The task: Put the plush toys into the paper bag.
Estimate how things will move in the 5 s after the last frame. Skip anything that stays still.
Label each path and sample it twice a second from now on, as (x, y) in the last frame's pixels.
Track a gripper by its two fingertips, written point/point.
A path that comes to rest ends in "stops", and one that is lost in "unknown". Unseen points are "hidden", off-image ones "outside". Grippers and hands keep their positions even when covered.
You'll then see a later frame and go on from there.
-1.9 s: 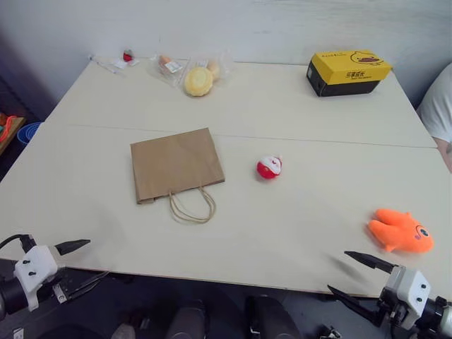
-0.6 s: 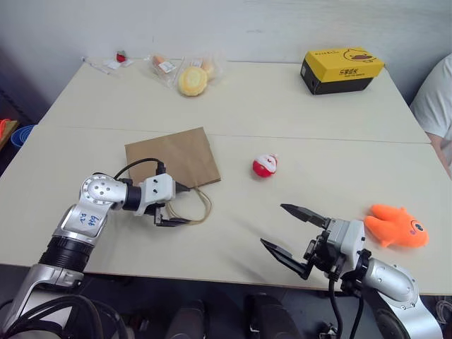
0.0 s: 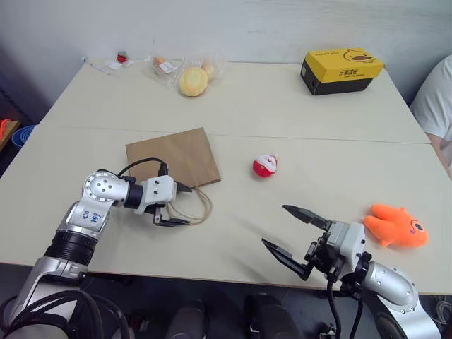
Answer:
brown paper bag: (172, 165) (172, 165) (182, 170) (206, 182) (211, 185) (204, 186) (203, 186) (202, 186) (206, 189) (211, 191) (210, 191)
left gripper: (193, 190)/(191, 222) (194, 194)/(192, 215) (211, 187)/(210, 195) (242, 167)/(242, 170) (253, 165)/(254, 168) (243, 143)/(244, 146) (238, 139)/(240, 142) (233, 135)/(235, 138) (238, 149)/(240, 152) (246, 162)/(247, 165) (247, 162)/(248, 165)
right gripper: (282, 206)/(261, 239) (283, 204)/(262, 237) (275, 204)/(260, 228) (254, 204)/(252, 208) (225, 187)/(224, 191) (207, 189)/(206, 194) (216, 185)/(214, 190) (224, 182)/(223, 186) (325, 201)/(302, 215) (441, 243)/(398, 259) (435, 227)/(401, 250)

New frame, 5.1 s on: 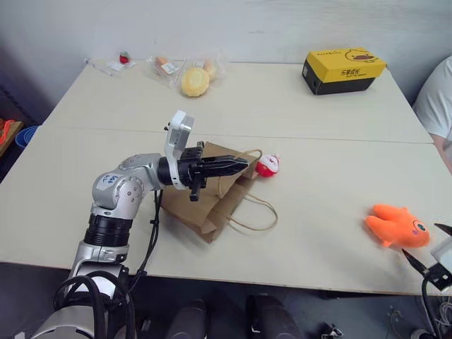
brown paper bag: (210, 191) (201, 189) (198, 188) (202, 188) (201, 194) (189, 203) (188, 200) (188, 197) (188, 194) stops
orange fish plush toy: (398, 227) (359, 209) (283, 199) (220, 200) (212, 200) (203, 205) (201, 204) (199, 205) stops
red and white plush toy: (267, 165) (262, 164) (261, 164) (263, 163) (263, 163) (258, 162) (257, 162) (255, 162) (256, 162) (258, 166) (260, 170)
left gripper: (247, 162)/(249, 165) (236, 157)/(236, 161) (231, 153)/(232, 157) (235, 153)/(236, 157) (242, 153)/(242, 156) (239, 151)/(239, 155) (234, 152)/(234, 155) (229, 152)/(230, 155) (226, 151)/(227, 155) (221, 145)/(221, 149) (215, 140)/(216, 143)
right gripper: (434, 224)/(402, 249) (373, 207)/(359, 220) (289, 194)/(286, 204) (222, 194)/(221, 202) (209, 193)/(209, 201) (201, 198)/(201, 206) (247, 193)/(238, 206) (304, 189)/(285, 205) (337, 169)/(311, 190) (302, 168)/(286, 183) (267, 167)/(262, 177)

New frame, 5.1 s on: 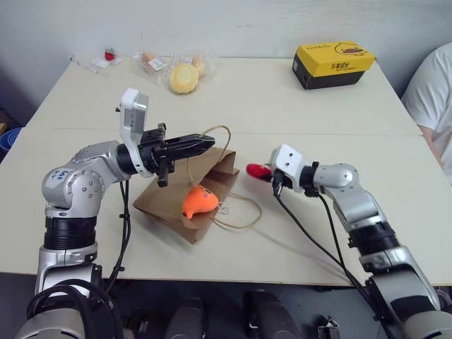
brown paper bag: (186, 194) (184, 193) (182, 195) (182, 196) (183, 196) (183, 196) (193, 190) (231, 172) (252, 148) (246, 159) (249, 159)
orange fish plush toy: (198, 201) (198, 200) (200, 199) (200, 202) (201, 202) (202, 203) (211, 199) (243, 178) (254, 142) (241, 155) (247, 156)
red and white plush toy: (260, 171) (232, 183) (209, 177) (205, 178) (207, 180) (209, 183) (215, 178) (235, 154) (258, 133) hidden hidden
left gripper: (214, 138)/(215, 142) (218, 139)/(219, 143) (225, 143)/(226, 146) (226, 142)/(227, 146) (226, 141)/(226, 145) (225, 141)/(225, 144) (225, 138)/(226, 141) (228, 126)/(229, 129) (221, 92)/(224, 95) (221, 114)/(224, 117) (223, 107)/(231, 116)
right gripper: (260, 167)/(257, 175) (232, 178)/(228, 187) (206, 173)/(203, 181) (212, 179)/(207, 187) (228, 190)/(225, 196) (244, 202)/(242, 204) (245, 194)/(243, 196) (293, 149)/(292, 151) (303, 94)/(301, 98) (277, 148)/(275, 150) (296, 127)/(291, 131)

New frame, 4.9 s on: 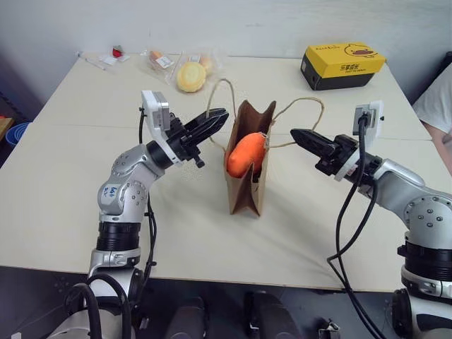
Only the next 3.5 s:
brown paper bag: (249, 159) (249, 159) (249, 159) (248, 158) (243, 155) (235, 150) (242, 150) (258, 175)
orange fish plush toy: (246, 155) (249, 156) (249, 156) (247, 155) (236, 153) (230, 147) (241, 149) (258, 166)
left gripper: (225, 109)/(229, 114) (215, 106)/(235, 128) (198, 145)/(215, 170) (210, 165)/(228, 191) (213, 163)/(234, 188) (201, 164)/(227, 187) (213, 161)/(230, 171) (218, 165)/(223, 169)
right gripper: (292, 129)/(290, 132) (306, 128)/(292, 133) (300, 180)/(292, 191) (265, 191)/(263, 194) (239, 189)/(237, 191) (222, 189)/(220, 192) (221, 192)/(220, 195) (293, 202)/(291, 205)

